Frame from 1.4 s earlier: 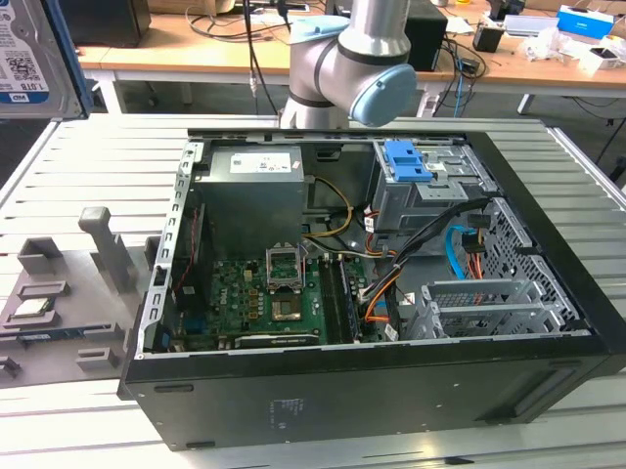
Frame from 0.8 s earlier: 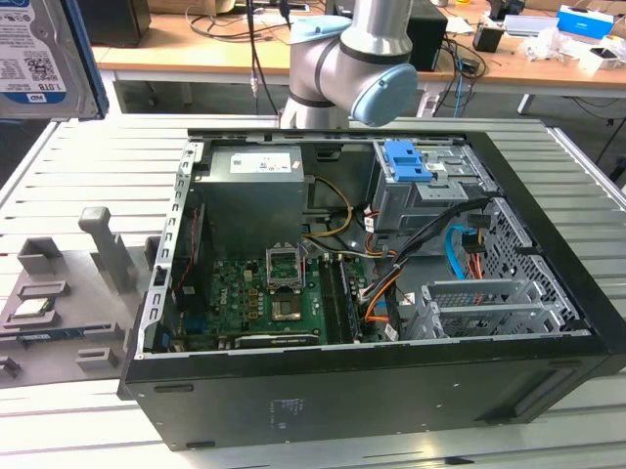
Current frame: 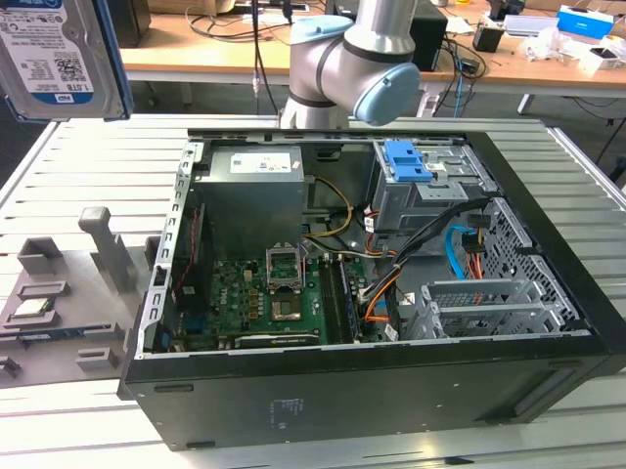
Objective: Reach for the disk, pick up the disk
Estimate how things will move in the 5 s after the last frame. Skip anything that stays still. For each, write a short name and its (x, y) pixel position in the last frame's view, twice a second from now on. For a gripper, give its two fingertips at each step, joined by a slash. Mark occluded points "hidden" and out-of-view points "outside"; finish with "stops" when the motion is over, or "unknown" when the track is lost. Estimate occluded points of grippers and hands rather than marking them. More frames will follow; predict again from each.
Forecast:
hard disk in blue caddy: (49, 39) (70, 39) (91, 38) (112, 38) (132, 38) (151, 38) (175, 38) (197, 38) (218, 38) (247, 38) (266, 38)
gripper: outside outside/(13, 9) outside/(42, 10) outside/(68, 10) (96, 0)/(88, 11) (117, 1)/(110, 12) (139, 2)/(134, 12) (163, 2)/(159, 13) (187, 3)/(185, 13) (218, 4)/(217, 15) (236, 5)/(236, 15)

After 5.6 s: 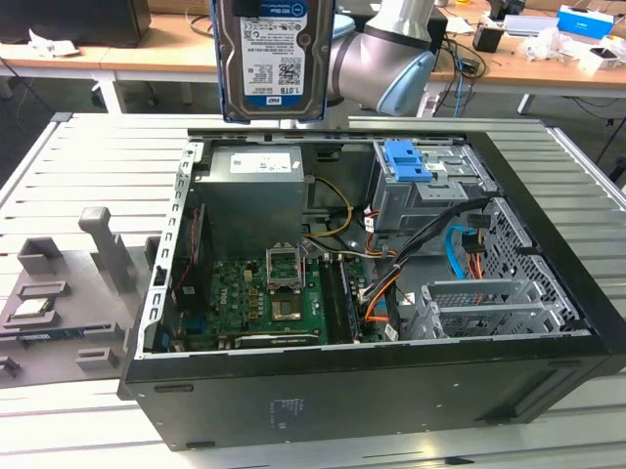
hard disk in blue caddy: (274, 40) (279, 45) (284, 50) (288, 59) (291, 66) (295, 74) (300, 83) (304, 92) (308, 100) (313, 113) (317, 131)
gripper: (244, 6)/(245, 17) (247, 10)/(248, 21) (251, 17)/(252, 28) (253, 24)/(254, 37) (256, 33)/(257, 47) (259, 38)/(260, 53) (262, 45)/(263, 60) (265, 52)/(267, 68) (269, 63)/(271, 81) (271, 75)/(274, 95) (273, 89)/(276, 111)

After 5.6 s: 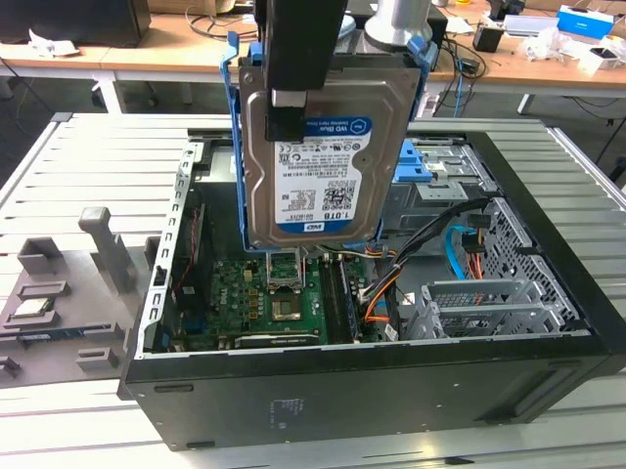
hard disk in blue caddy: (322, 153) (340, 170) (359, 186) (377, 203) (398, 211) (420, 214) (448, 214) (476, 213) (502, 213) (524, 212) (547, 212)
gripper: (277, 114)/(280, 139) (295, 141)/(300, 167) (313, 155)/(319, 182) (338, 177)/(345, 204) (369, 180)/(378, 207) (382, 185)/(392, 212) (412, 185)/(424, 212) (444, 185)/(458, 211) (469, 185)/(485, 211) (493, 185)/(510, 211) (521, 185)/(539, 211)

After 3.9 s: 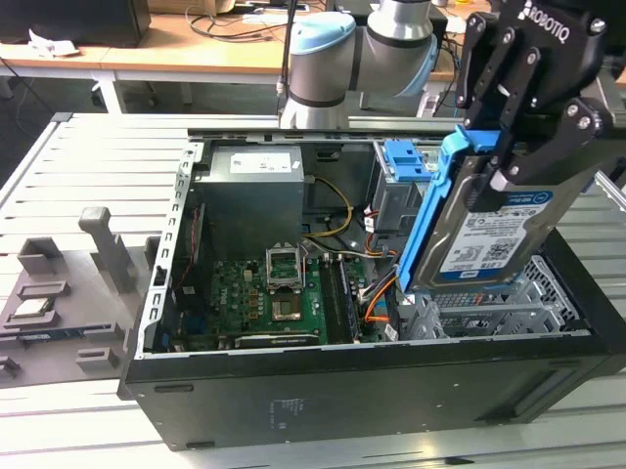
hard disk in blue caddy: (498, 213) (520, 212) (542, 212) (564, 211) (585, 211) (600, 210) (615, 211) (624, 212) (624, 212) (621, 211) (617, 211)
gripper: (465, 185)/(480, 211) (486, 185)/(503, 211) (516, 185)/(534, 211) (543, 185)/(563, 210) (572, 185)/(594, 210) (595, 185)/(618, 210) (619, 185)/outside outside outside (624, 185)/outside (617, 185)/outside

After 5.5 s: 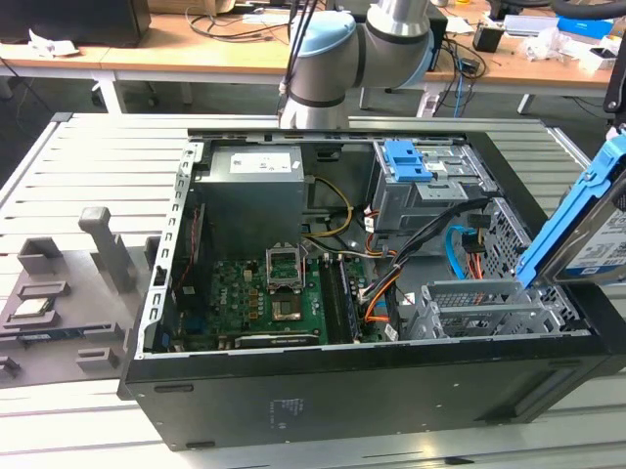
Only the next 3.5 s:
hard disk in blue caddy: (613, 211) (607, 211) (600, 211) (593, 211) (586, 211) (579, 212) (571, 212) (563, 212)
gripper: (608, 185)/outside (597, 185)/(620, 210) (587, 185)/(610, 211) (581, 185)/(603, 211) (573, 185)/(595, 211) (566, 185)/(587, 211) (558, 185)/(579, 211) (541, 186)/(561, 211)

